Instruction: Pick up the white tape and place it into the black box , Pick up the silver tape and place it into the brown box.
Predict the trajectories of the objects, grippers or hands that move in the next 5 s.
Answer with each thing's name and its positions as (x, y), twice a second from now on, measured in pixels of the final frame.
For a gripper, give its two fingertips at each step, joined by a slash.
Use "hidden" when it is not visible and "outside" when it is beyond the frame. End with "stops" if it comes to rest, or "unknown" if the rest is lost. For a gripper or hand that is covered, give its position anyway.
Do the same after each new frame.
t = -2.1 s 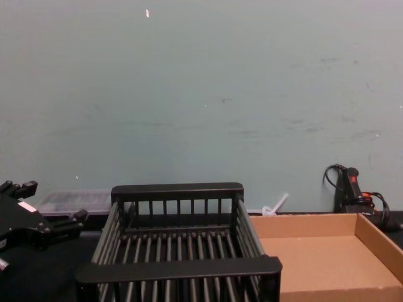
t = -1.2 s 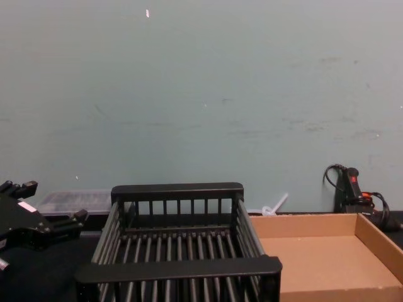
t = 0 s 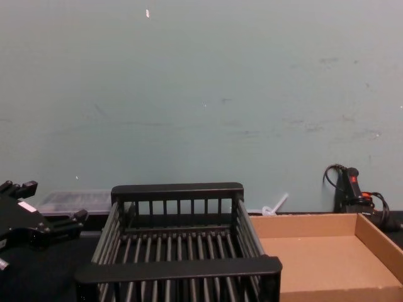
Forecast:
white tape roll: hidden hidden hidden hidden (380, 283) (351, 256) (310, 231) (269, 220) (235, 213) (224, 209) (225, 219)
right gripper: outside outside outside outside (389, 265)/(396, 259) (359, 237)/(365, 231) (319, 213)/(325, 208) (279, 202)/(285, 196) (246, 195)/(251, 189) (233, 191)/(239, 185) (233, 192)/(240, 184)

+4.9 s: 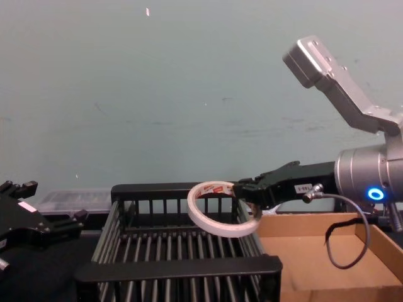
white tape roll: (225, 209) (224, 261) stops
right gripper: (234, 191)/(239, 185) (228, 197)/(244, 181) (220, 201)/(251, 177) (250, 207)/(281, 181) (280, 212)/(311, 185) (310, 218)/(341, 189) (322, 301)/(348, 264) (302, 301)/(327, 301) outside outside outside

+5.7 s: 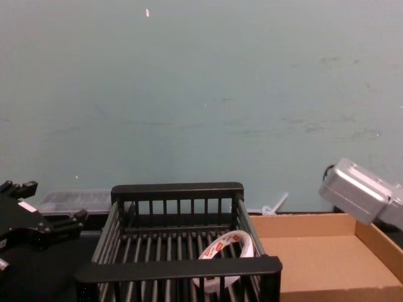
silver tape roll: hidden hidden hidden hidden hidden (328, 285) (342, 250) (348, 245) (345, 259) (341, 274) (341, 274)
right gripper: outside outside outside outside outside (324, 281)/(331, 273) (340, 238)/(348, 231) (347, 232)/(356, 224) (343, 234)/(358, 222) (336, 240)/(363, 218) (333, 242)/(365, 217)

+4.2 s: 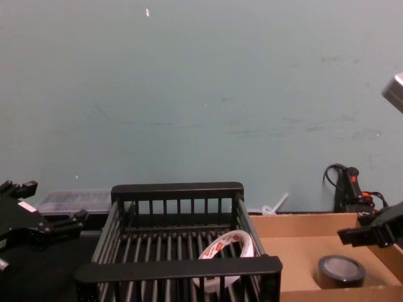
right gripper: (339, 237)/(360, 220) (333, 242)/(365, 217) (332, 242)/(365, 217) (343, 220)/(385, 195) (352, 233)/(399, 208) (362, 238)/(402, 212) stops

